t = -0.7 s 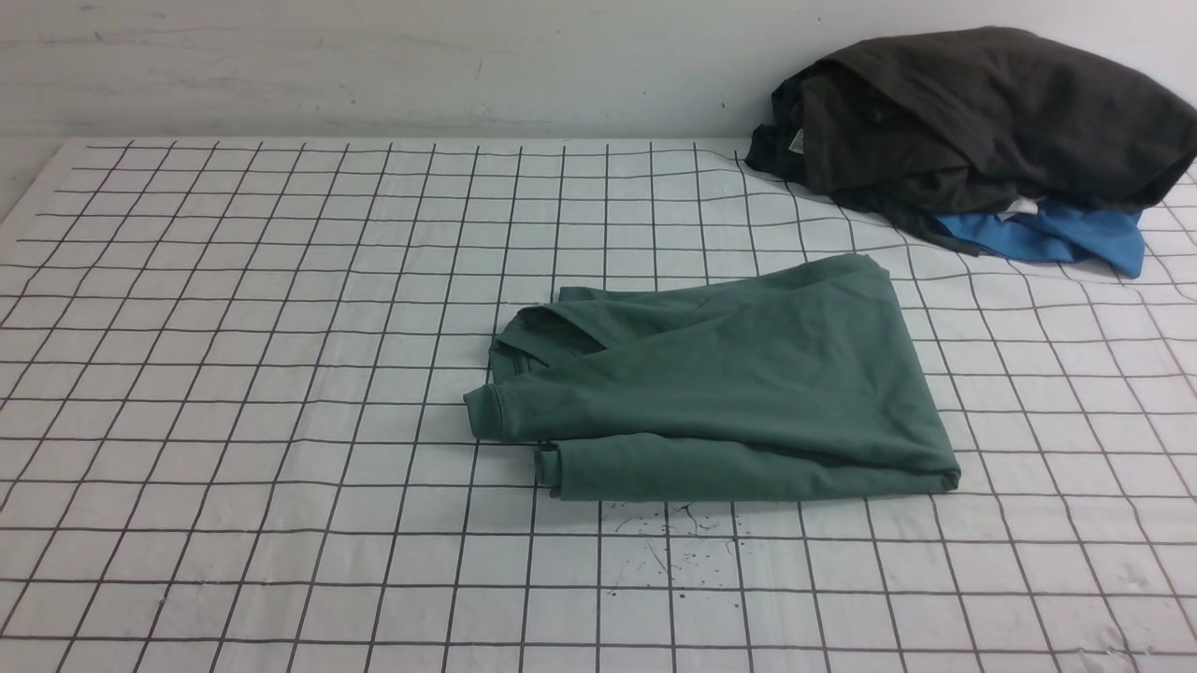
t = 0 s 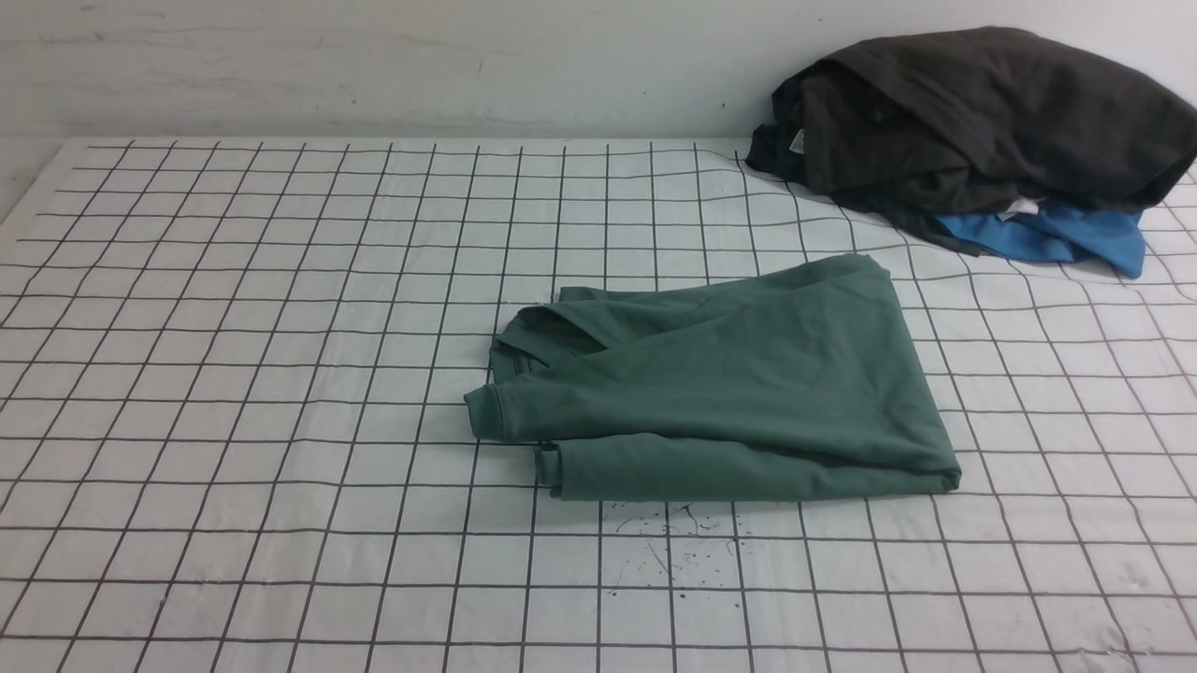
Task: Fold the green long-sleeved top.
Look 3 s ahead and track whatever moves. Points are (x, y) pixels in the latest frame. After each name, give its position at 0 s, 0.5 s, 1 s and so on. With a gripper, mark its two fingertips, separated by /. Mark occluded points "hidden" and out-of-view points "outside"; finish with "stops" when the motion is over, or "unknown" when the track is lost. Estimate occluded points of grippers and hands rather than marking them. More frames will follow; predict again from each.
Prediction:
robot's left gripper: outside outside (27, 668)/(28, 668) (6, 668)/(6, 669) stops

